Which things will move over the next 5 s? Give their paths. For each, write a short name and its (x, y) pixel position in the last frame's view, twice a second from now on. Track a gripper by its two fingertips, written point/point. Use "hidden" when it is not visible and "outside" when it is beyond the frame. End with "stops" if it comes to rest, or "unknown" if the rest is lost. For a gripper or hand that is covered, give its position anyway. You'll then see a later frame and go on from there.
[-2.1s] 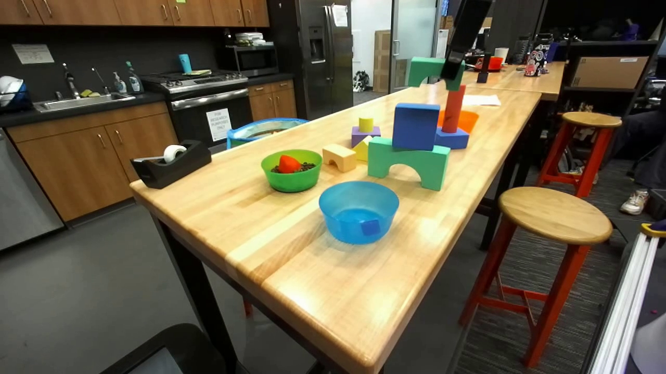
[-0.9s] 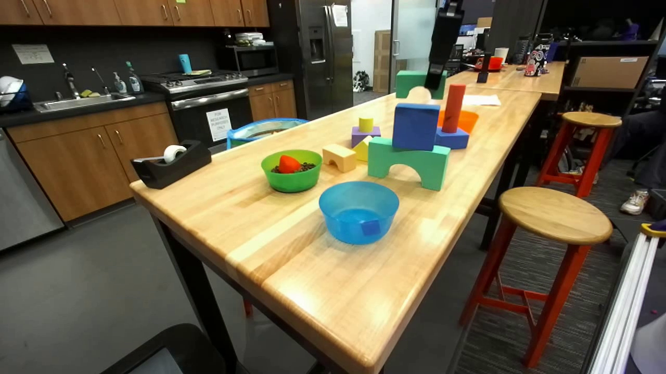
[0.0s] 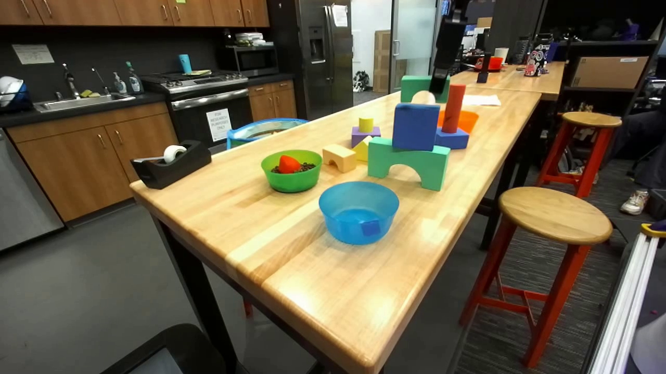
gripper: (435, 89)/(435, 94) (435, 93)/(435, 99) (436, 86)/(436, 95) (435, 72)/(437, 81) (448, 38)/(455, 45) (461, 31)/(477, 40) (443, 43)/(457, 59) (400, 69)/(415, 86) (380, 90)/(400, 104) (379, 103)/(404, 114) (376, 108)/(403, 117)

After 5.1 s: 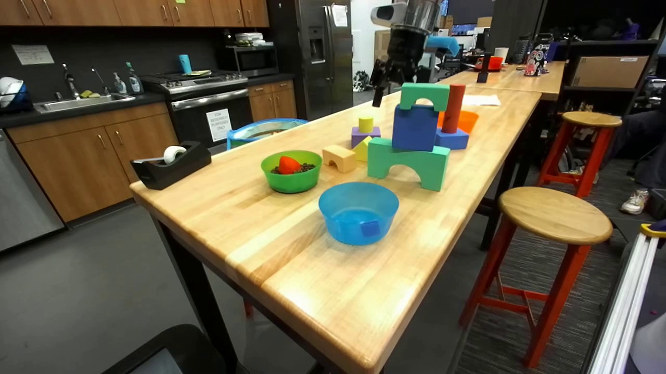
gripper: (376, 108)/(403, 117) (377, 108)/(403, 117) (377, 108)/(403, 117) (380, 113)/(406, 121) (382, 117)/(410, 125) (374, 118)/(403, 127) (361, 121)/(393, 130) (357, 124)/(389, 132) (352, 126)/(384, 134) (353, 129)/(385, 135) (349, 133)/(383, 137)

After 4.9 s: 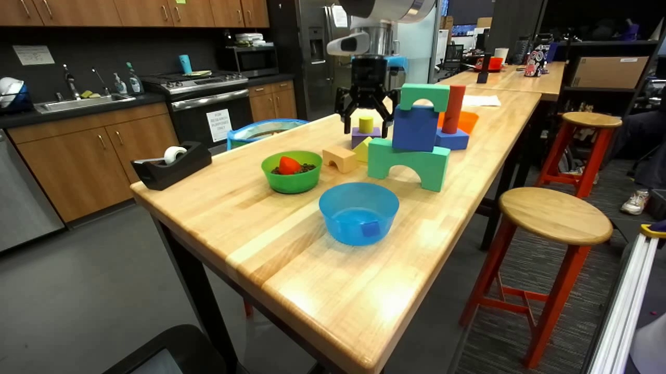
yellow triangular block: (368, 150) (368, 150) (368, 150) (368, 150) (368, 150) (368, 150) (371, 148) (380, 144) (395, 142) (409, 139) (420, 139)
gripper: (349, 133)/(383, 137) (350, 134)/(386, 136) (352, 137)/(382, 139) (354, 139)/(379, 140) (362, 141)/(373, 142) (366, 140)/(368, 140) (370, 138)/(371, 139) (381, 130)/(383, 130) (395, 123)/(396, 123) (410, 122)/(412, 122) (429, 127)/(430, 127)

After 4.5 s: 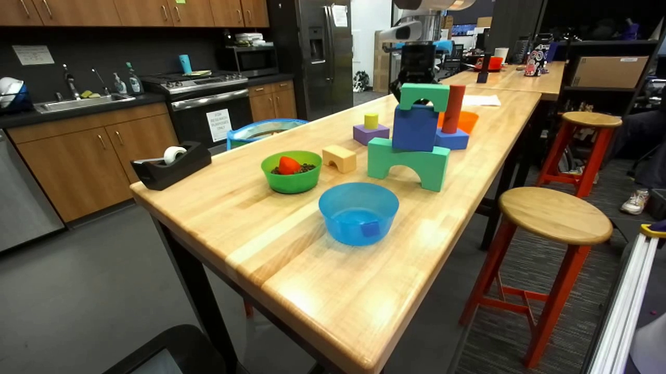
yellow triangular block: (410, 139) (421, 139) (432, 139) (444, 139) (448, 132) (452, 116) (458, 91) (460, 67) (469, 52) (482, 40) (494, 29)
flat blue block: (450, 138) (455, 137) (461, 136) stops
tall red cylinder: (454, 108) (460, 107) (466, 106) stops
gripper: (412, 122)/(413, 122) (430, 127)/(431, 127) (432, 128)/(433, 128) (444, 128)/(445, 128) (447, 121)/(448, 121) (450, 101)/(452, 102) (458, 78)/(459, 79) (465, 53)/(467, 54) (474, 35)/(476, 36) (488, 27)/(490, 27) (502, 10)/(505, 10)

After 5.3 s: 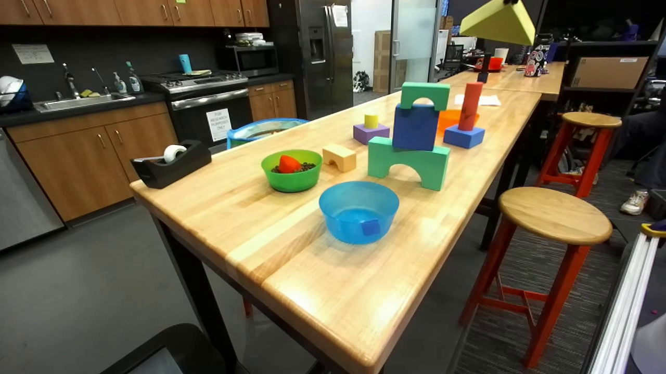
yellow triangular block: (499, 22) (502, 20) (490, 17) (464, 24) (443, 34) (435, 45) (434, 52) (433, 57) (431, 61) stops
gripper: (508, 1)/(510, 1) outside outside (469, 1)/(472, 1) (449, 12)/(451, 12) (440, 25)/(442, 25) (437, 31)/(440, 31) (436, 37)/(438, 37) (433, 41)/(436, 41) stops

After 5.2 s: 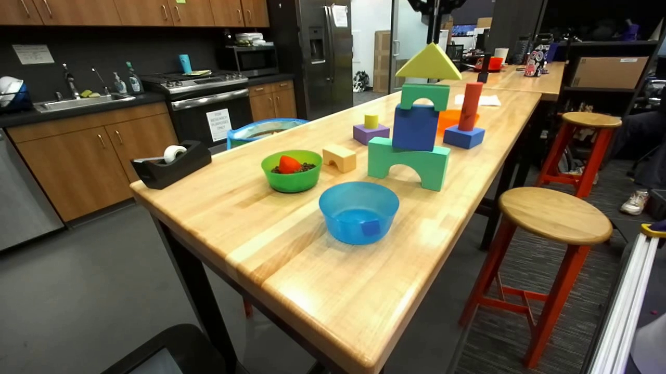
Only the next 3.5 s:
gripper: (432, 45)/(434, 45) (432, 48)/(435, 48) (424, 51)/(445, 51) (411, 45)/(462, 43) (427, 34)/(494, 33) (475, 38)/(547, 38) (490, 55)/(555, 52) (476, 33)/(539, 32)

